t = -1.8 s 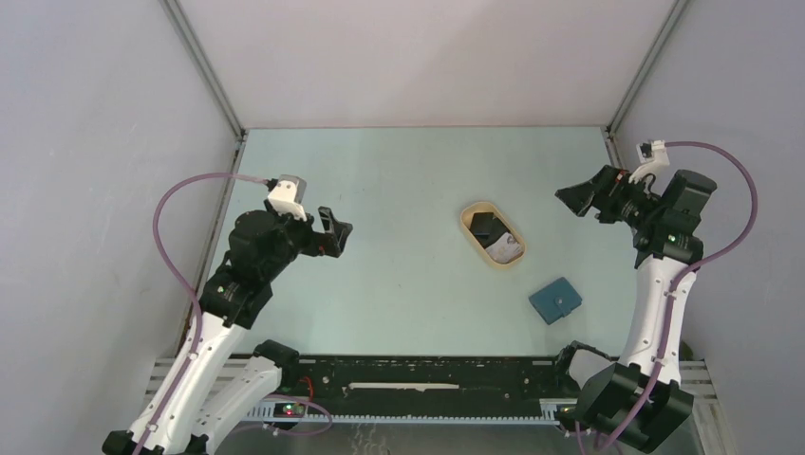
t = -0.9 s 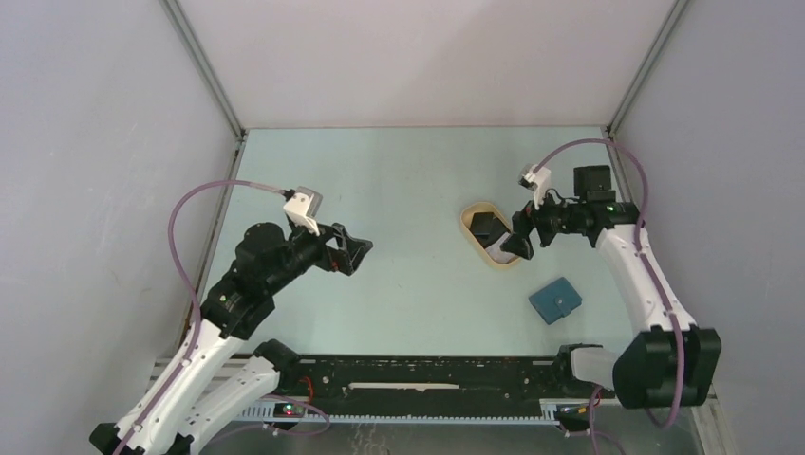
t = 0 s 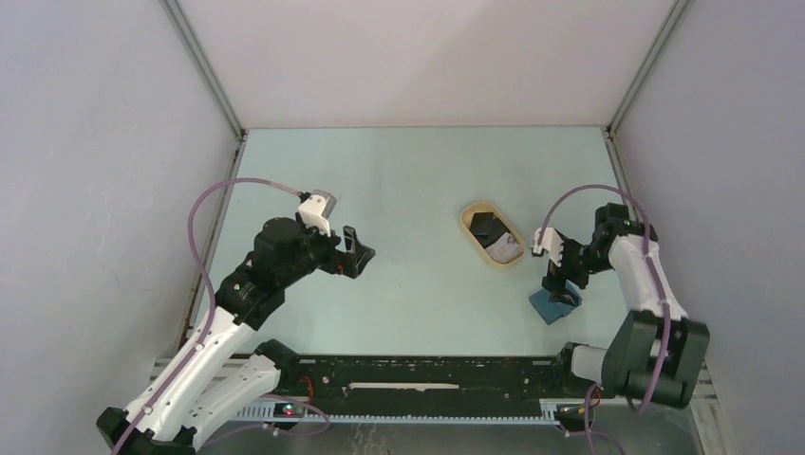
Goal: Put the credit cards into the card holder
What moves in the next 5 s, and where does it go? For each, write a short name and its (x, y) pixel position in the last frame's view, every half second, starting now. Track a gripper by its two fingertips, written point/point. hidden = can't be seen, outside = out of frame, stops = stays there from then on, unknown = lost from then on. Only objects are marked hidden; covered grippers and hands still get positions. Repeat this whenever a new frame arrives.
blue card holder: (555, 300) (555, 300) (533, 303) (511, 306) (471, 286) (458, 282) (458, 283) (454, 277) (447, 273) (439, 270) (436, 269)
robot's left gripper: (342, 239)/(373, 251) (344, 240)/(374, 252) (344, 239)/(374, 251) (369, 246)/(391, 256) (404, 260)/(421, 273) (423, 267)/(438, 276) (443, 274)/(450, 279) (446, 275)/(446, 275) (424, 263)/(424, 263) (428, 266)/(428, 266) (430, 266)/(430, 266)
robot's right gripper: (548, 298)/(552, 267) (547, 306)/(543, 285) (545, 292)/(545, 292) (511, 294)/(511, 294) (462, 264)/(462, 264) (457, 266)/(457, 266) (457, 266)/(457, 266) (458, 268)/(460, 260) (458, 289)/(452, 269) (448, 283)/(445, 265) (446, 281)/(444, 264)

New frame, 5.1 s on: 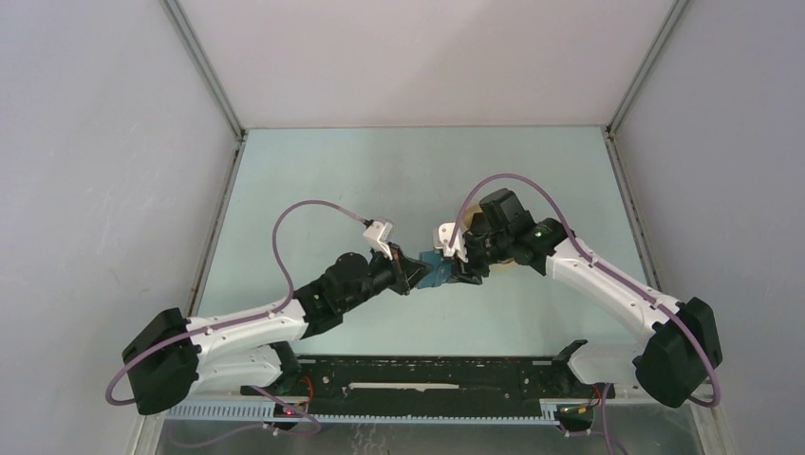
blue card holder: (435, 269) (435, 271) (436, 275) (435, 276) (428, 264) (423, 252) (428, 248) stops
robot's left gripper: (431, 266)/(431, 266) (433, 269)/(433, 269) (432, 271)/(432, 271) (425, 270)/(425, 270) (413, 259)/(413, 259) (410, 251)/(410, 251) (412, 246)/(412, 246) (420, 248)/(420, 248) (418, 247)/(418, 247) stops
robot's right gripper: (446, 281)/(444, 264) (443, 282)/(441, 269) (441, 277)/(441, 276) (440, 281)/(440, 281) (440, 302)/(440, 302) (457, 290)/(453, 277) (461, 262)/(461, 244) (453, 262)/(451, 251) (454, 263)/(449, 253) stops

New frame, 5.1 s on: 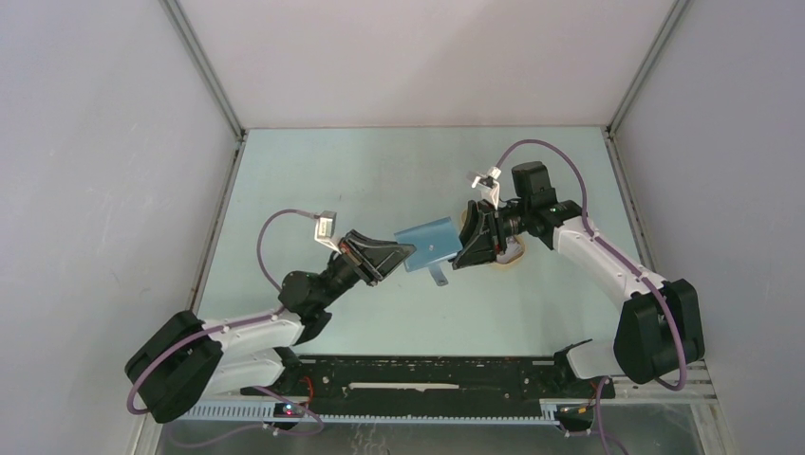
blue card holder: (429, 245) (428, 245) (427, 247) (424, 256) (425, 255) (428, 254) (431, 253) (429, 255) (431, 261) (427, 264) (425, 265)
robot's left gripper: (414, 244)/(414, 244) (416, 246)/(416, 246) (400, 241)/(407, 252) (361, 243)/(384, 257) (398, 258)/(422, 273) (406, 244)/(440, 249) (404, 245)/(429, 247) (404, 245)/(413, 247) (413, 256)/(413, 256) (407, 263)/(414, 266) (411, 269)/(411, 269)
robot's right gripper: (452, 264)/(447, 258) (449, 262)/(449, 262) (448, 262)/(448, 262) (447, 272)/(447, 272) (446, 269)/(446, 269) (445, 268)/(445, 268) (445, 268)/(445, 268) (444, 269)/(444, 269) (443, 274)/(443, 274) stops

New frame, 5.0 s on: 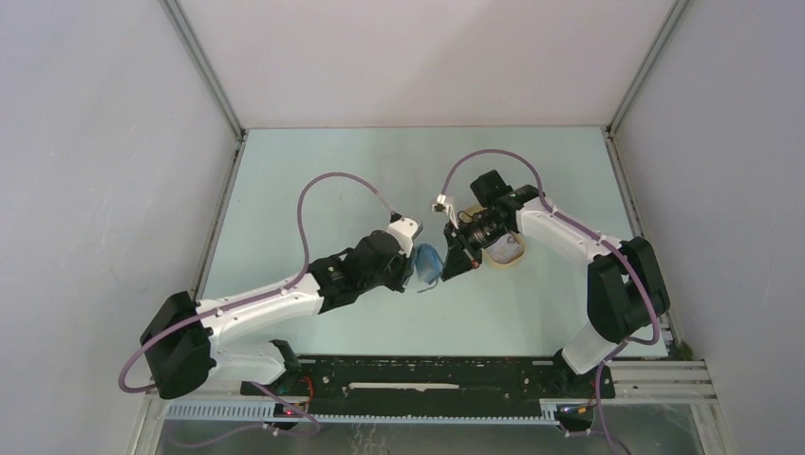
blue card holder: (425, 265) (430, 272) (435, 270) (434, 269) (435, 272) (436, 275) (434, 277) (429, 280) (425, 281) stops
robot's left gripper: (411, 270)/(411, 270) (413, 286)/(413, 286) (423, 287)/(423, 287) (426, 285)/(426, 285) (426, 290)/(426, 290) (427, 292)/(427, 292) (423, 294)/(423, 294) (411, 296)/(418, 295) (398, 292)/(408, 290) (397, 281)/(400, 280) (409, 285)/(411, 285)
robot's right gripper: (442, 277)/(442, 277) (451, 266)/(455, 257) (453, 264)/(455, 251) (447, 265)/(450, 256) (441, 261)/(451, 253) (439, 266)/(448, 260) (431, 272)/(434, 269) (426, 283)/(430, 279) (422, 293)/(426, 290) (421, 296)/(425, 291) (424, 289)/(428, 284)

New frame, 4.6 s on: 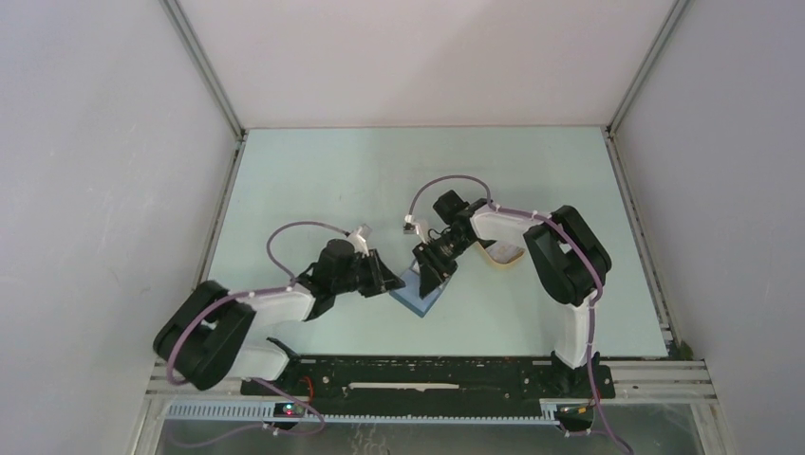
robot's left gripper: (401, 284)/(403, 283) (412, 285)/(412, 284) (412, 285)/(413, 285) (412, 285)/(413, 285) (412, 284)/(413, 283) (414, 266)/(417, 266) (412, 265)/(416, 265) (418, 254)/(421, 254) (421, 246)/(425, 247) (365, 234)/(394, 242) (368, 254)/(390, 254)
robot's right gripper: (421, 295)/(426, 290) (428, 280)/(432, 275) (438, 265)/(443, 259) (437, 272)/(437, 272) (439, 269)/(439, 269) (443, 262)/(443, 262) (444, 255)/(447, 252) (446, 260)/(449, 257) (449, 250)/(451, 239) (428, 300)/(425, 273) (430, 293)/(426, 271)

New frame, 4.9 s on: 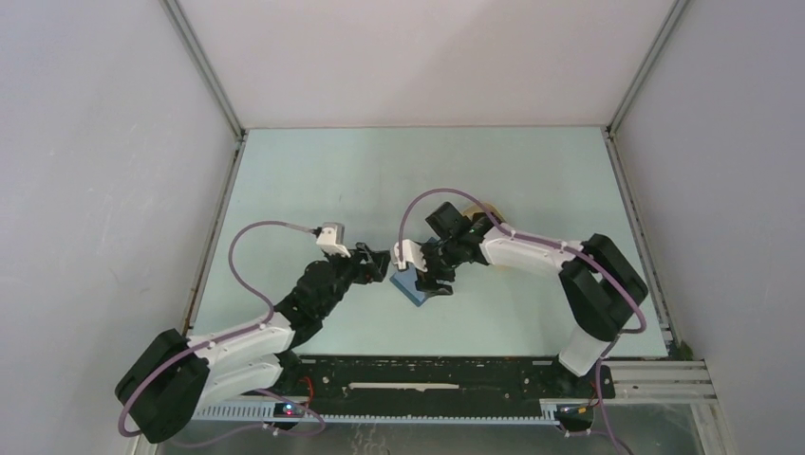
robot's left gripper: (366, 249)/(390, 251) (374, 275)/(392, 271) (377, 284)/(394, 277) (376, 286)/(389, 283) (378, 287)/(390, 285) (383, 287)/(396, 285) (386, 288)/(395, 286) (380, 284)/(391, 283) (379, 232)/(399, 236) (411, 169)/(440, 183) (425, 179)/(451, 194)
robot's right gripper: (427, 294)/(422, 270) (427, 294)/(424, 277) (420, 304)/(417, 286) (426, 288)/(426, 271) (415, 286)/(416, 283) (415, 292)/(417, 290) (415, 291)/(417, 289) (420, 283)/(421, 278) (452, 241)/(458, 219) (483, 227)/(500, 225) (486, 221)/(492, 228)

